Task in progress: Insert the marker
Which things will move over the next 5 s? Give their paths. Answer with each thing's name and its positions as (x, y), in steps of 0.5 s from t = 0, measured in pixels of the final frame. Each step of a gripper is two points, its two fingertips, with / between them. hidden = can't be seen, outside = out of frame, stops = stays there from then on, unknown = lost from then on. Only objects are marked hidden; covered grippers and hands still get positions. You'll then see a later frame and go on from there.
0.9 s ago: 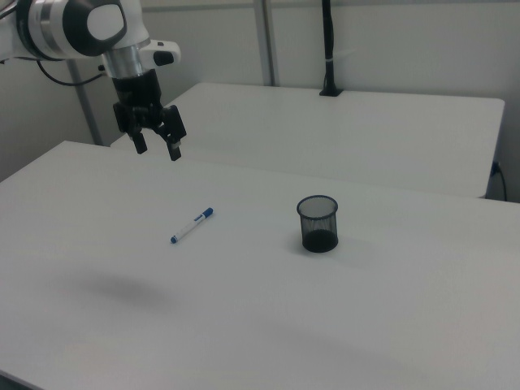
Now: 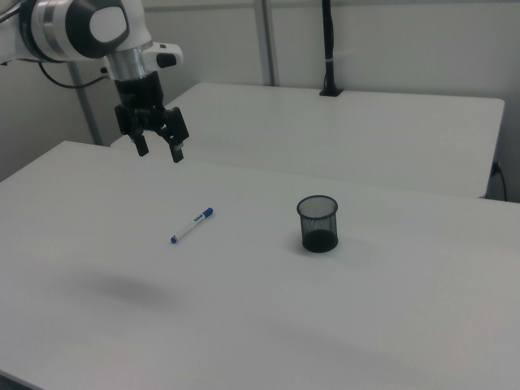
blue and white marker: (193, 225) (193, 225) (193, 225) (193, 225) (194, 225) (196, 226) (200, 225) (205, 223) (208, 220) (211, 217) (249, 203)
gripper: (179, 160)/(148, 154) (204, 172)/(173, 167) (210, 199)/(184, 192) (213, 215)/(196, 210) (212, 218)/(203, 215) (213, 216)/(207, 214) (222, 209)/(215, 207) (223, 209)/(214, 207) (224, 216)/(213, 212) (227, 208)/(223, 206) (284, 159)/(280, 157)

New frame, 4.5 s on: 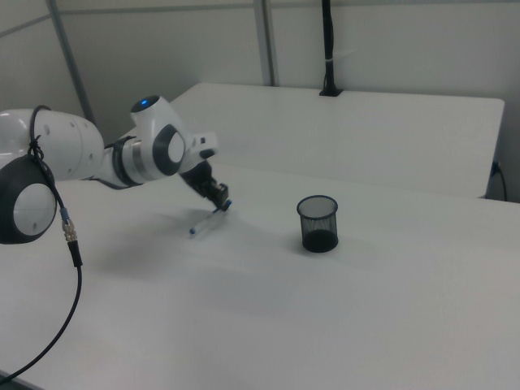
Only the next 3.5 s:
blue and white marker: (210, 217) (248, 203) (285, 189) (318, 179) (320, 192) (322, 206) (323, 217) (323, 217)
gripper: (226, 208)/(222, 207) (283, 160)/(279, 158) (327, 147)/(322, 144) (334, 167)/(329, 165) (343, 173)/(336, 169) (337, 164)/(311, 151) (257, 156)/(232, 151) (194, 144)/(162, 141)

